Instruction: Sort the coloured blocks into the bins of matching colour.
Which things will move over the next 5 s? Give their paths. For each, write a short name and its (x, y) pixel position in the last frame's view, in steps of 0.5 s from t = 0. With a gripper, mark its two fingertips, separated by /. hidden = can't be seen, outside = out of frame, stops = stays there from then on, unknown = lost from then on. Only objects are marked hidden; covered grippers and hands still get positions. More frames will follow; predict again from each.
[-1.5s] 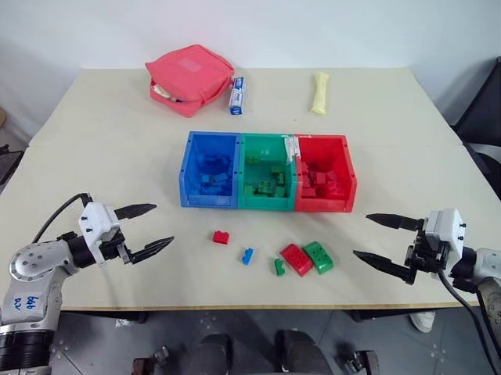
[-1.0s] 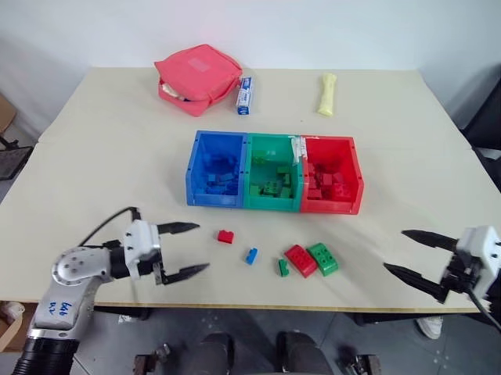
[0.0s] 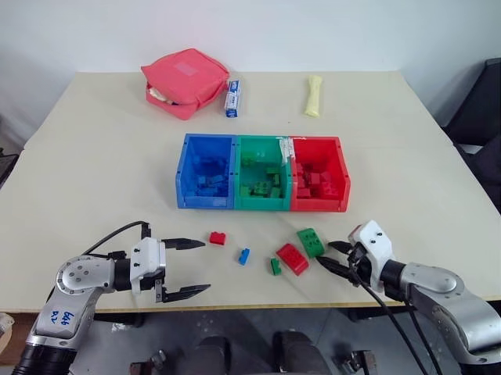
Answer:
large green block: (311, 243) (312, 242) (314, 241) (301, 225) (258, 166) (261, 169) stops
left gripper: (206, 244)/(211, 285) (207, 240)/(213, 282) (208, 237)/(214, 279) (207, 230)/(215, 270) (177, 226)/(194, 258) (187, 223)/(202, 257) (217, 222)/(222, 263) (212, 225)/(219, 266) (207, 228)/(216, 268) stops
right gripper: (327, 244)/(315, 257) (324, 239)/(310, 253) (321, 235)/(304, 250) (312, 223)/(299, 235) (274, 163)/(260, 181) (310, 184)/(294, 213) (363, 238)/(354, 272) (339, 238)/(334, 266) (315, 238)/(314, 261) (295, 234)/(298, 270) (291, 238)/(301, 275)

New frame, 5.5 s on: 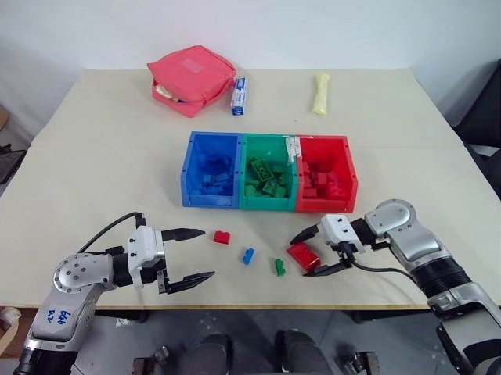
large red block: (304, 256) (308, 235) (325, 152) (323, 162) (317, 162) (322, 163) (318, 162) hidden (318, 162) (320, 163) (323, 163)
small green block: (280, 267) (279, 266) (279, 268) (280, 265) (276, 265) (280, 265) (275, 233) (266, 183) (270, 184) stops
left gripper: (206, 232)/(215, 272) (210, 223)/(222, 262) (199, 194)/(219, 227) (187, 204)/(201, 240) (190, 217)/(198, 254) (191, 238)/(196, 279) (182, 217)/(196, 253) (164, 208)/(186, 236) (151, 207)/(171, 235) (199, 227)/(215, 259) (241, 244)/(252, 278)
right gripper: (290, 243)/(303, 275) (297, 218)/(301, 252) (328, 142)/(309, 166) (332, 177)/(320, 209) (333, 221)/(330, 257) (282, 243)/(283, 272) (266, 224)/(267, 241) (265, 148)/(255, 170) (300, 171)/(296, 211) (316, 204)/(310, 246) (328, 231)/(320, 274)

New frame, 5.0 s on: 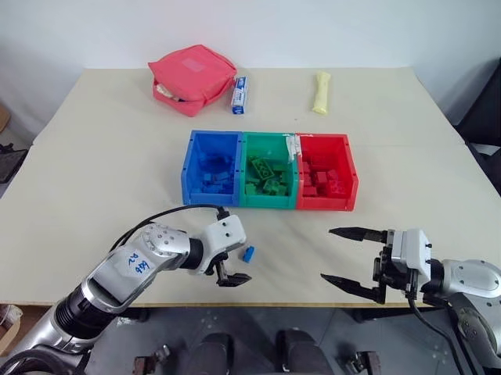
small blue block: (248, 254) (258, 247) (288, 243) (287, 243) (286, 243) (254, 204) (211, 150) (210, 146) (207, 156) (207, 159) (211, 159)
left gripper: (241, 244)/(252, 278) (250, 248)/(252, 254) (257, 230)/(258, 234) (277, 233)/(276, 249) (286, 240)/(285, 254) (250, 205)/(255, 211) (205, 154)/(220, 158) (196, 159)/(218, 170) (172, 194)/(189, 215) (179, 220)/(188, 250) (225, 227)/(226, 252)
right gripper: (328, 231)/(320, 274) (329, 246)/(322, 292) (343, 231)/(328, 270) (357, 241)/(341, 280) (365, 243)/(348, 282) (358, 222)/(337, 258) (351, 206)/(327, 240) (344, 204)/(322, 239) (345, 204)/(326, 240) (344, 217)/(330, 254) (341, 229)/(329, 268)

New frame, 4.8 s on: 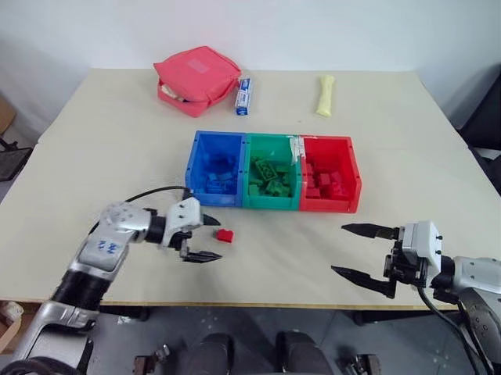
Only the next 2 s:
small red block: (225, 236) (229, 237) (268, 208) (306, 179) (319, 169)
left gripper: (221, 224)/(222, 257) (231, 232)/(231, 245) (274, 197)/(278, 215) (317, 162)/(326, 185) (323, 152)/(336, 174)
right gripper: (341, 227)/(330, 266) (341, 231)/(328, 270) (366, 228)/(342, 261) (390, 224)/(356, 251) (393, 216)/(356, 243)

